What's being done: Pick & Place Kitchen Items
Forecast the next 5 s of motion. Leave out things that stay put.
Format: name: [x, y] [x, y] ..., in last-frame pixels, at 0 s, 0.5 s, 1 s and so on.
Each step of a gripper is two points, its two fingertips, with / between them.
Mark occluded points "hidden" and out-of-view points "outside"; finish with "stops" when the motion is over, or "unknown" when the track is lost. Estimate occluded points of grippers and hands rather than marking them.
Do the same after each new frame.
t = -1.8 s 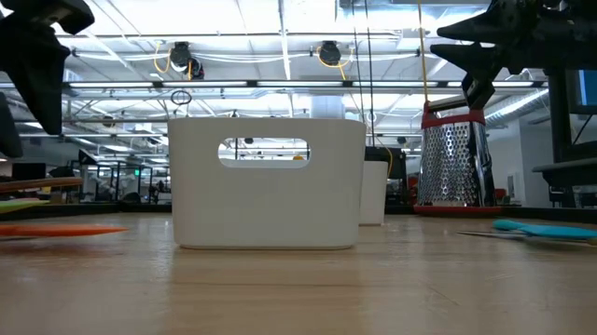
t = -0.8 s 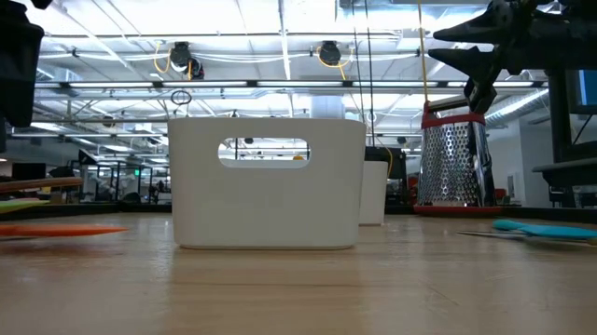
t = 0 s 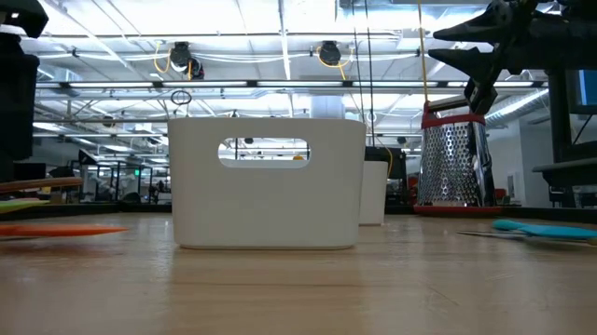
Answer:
wooden spoon: [28, 184] [28, 184] [28, 184] [28, 186] [39, 180] [23, 162] [13, 147] [33, 124] [113, 77] [171, 77] [175, 69]
robot's left gripper: [18, 160]/[1, 182] [6, 171]/outside [16, 189]/[1, 206] [14, 196]/[12, 198] [41, 187]/[40, 189] [16, 169]/[14, 171] outside [60, 152]/[57, 154] [103, 143]/[100, 144] [138, 127]/[137, 126] [153, 81]/[153, 79]

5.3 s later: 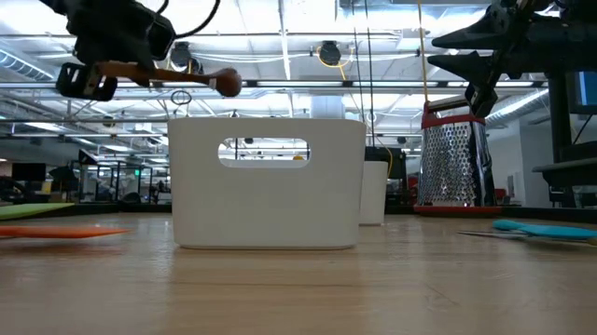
wooden spoon: [173, 75] [201, 74] [214, 112] [211, 141] [203, 143] [200, 144] [204, 145] [209, 160] hidden hidden hidden
robot's left gripper: [150, 78]/[151, 75] [194, 67]/[196, 65] [194, 110]/[196, 109] [185, 137]/[187, 136] [161, 133]/[163, 133] [163, 133]/[166, 133] [172, 137]/[175, 137] [177, 148]/[179, 148] [180, 152]/[190, 151] [185, 140]/[207, 134] [168, 65]/[182, 55]

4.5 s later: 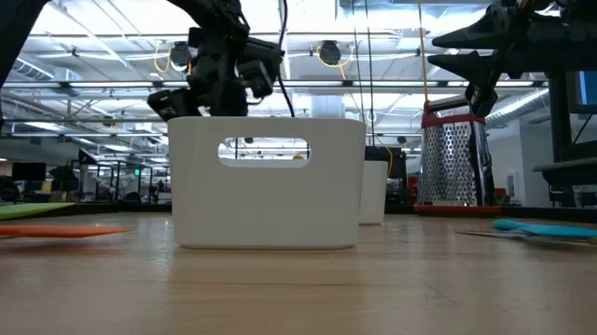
robot's left gripper: [185, 140]/[207, 134] [168, 65]/[182, 55] [118, 11]/outside outside [87, 2]/outside [14, 69]/outside outside outside outside outside outside
robot's right gripper: [431, 63]/[428, 76] [431, 63]/[428, 76] [431, 63]/[428, 76] [431, 63]/[428, 76] [431, 60]/[428, 74] [431, 58]/[428, 73] [431, 59]/[428, 73] [431, 67]/[427, 78] [426, 94]/[422, 102] [425, 86]/[421, 95] [424, 87]/[421, 96]

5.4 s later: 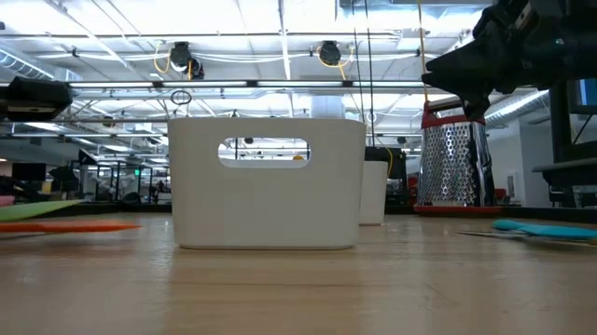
red spoon: hidden hidden hidden hidden hidden [105, 128] [151, 173] stops
robot's left gripper: outside outside outside outside outside [103, 63]/[103, 63] [174, 47]/[174, 47] [158, 51]/[152, 41] [138, 139]/[119, 127] [162, 164]/[139, 155] [154, 194]/[130, 193]

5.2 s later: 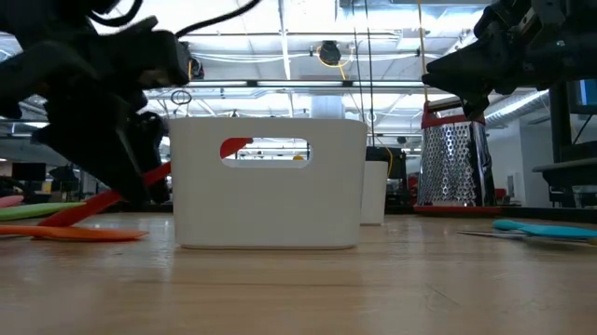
red spoon: [149, 177] [148, 174] [141, 109] [179, 91] [221, 90] [239, 115] [246, 145] [245, 163] [244, 173] stops
robot's left gripper: [168, 199]/[147, 199] [159, 217]/[155, 217] [162, 139]/[162, 137] [204, 79]/[206, 76] [240, 109]/[242, 107] [251, 140]/[254, 139] [247, 165]/[250, 165] [242, 169]/[257, 166] [225, 93]/[240, 85] [180, 19]/[189, 3] [36, 66]/[26, 58]
robot's right gripper: [425, 88]/[422, 96] [425, 88]/[422, 96] [425, 88]/[422, 97] [425, 88]/[422, 96] [425, 88]/[422, 97] [426, 96]/[423, 106] stops

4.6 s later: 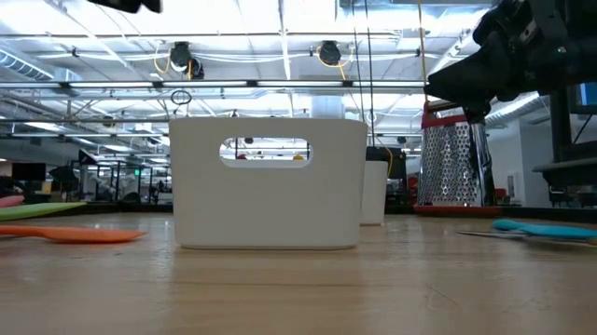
green spatula: [24, 211] [24, 211] [24, 211] [24, 211] [24, 211] [27, 211] [27, 211] [26, 186] [39, 123] [92, 70] [205, 32]
pink utensil: [8, 201] [8, 201] [8, 201] [8, 201] [8, 201] [8, 201] [8, 201] hidden hidden [6, 223] [6, 223]
robot's left gripper: [160, 16]/outside [14, 78]/outside outside outside outside outside outside outside outside [2, 51]/[2, 50] outside

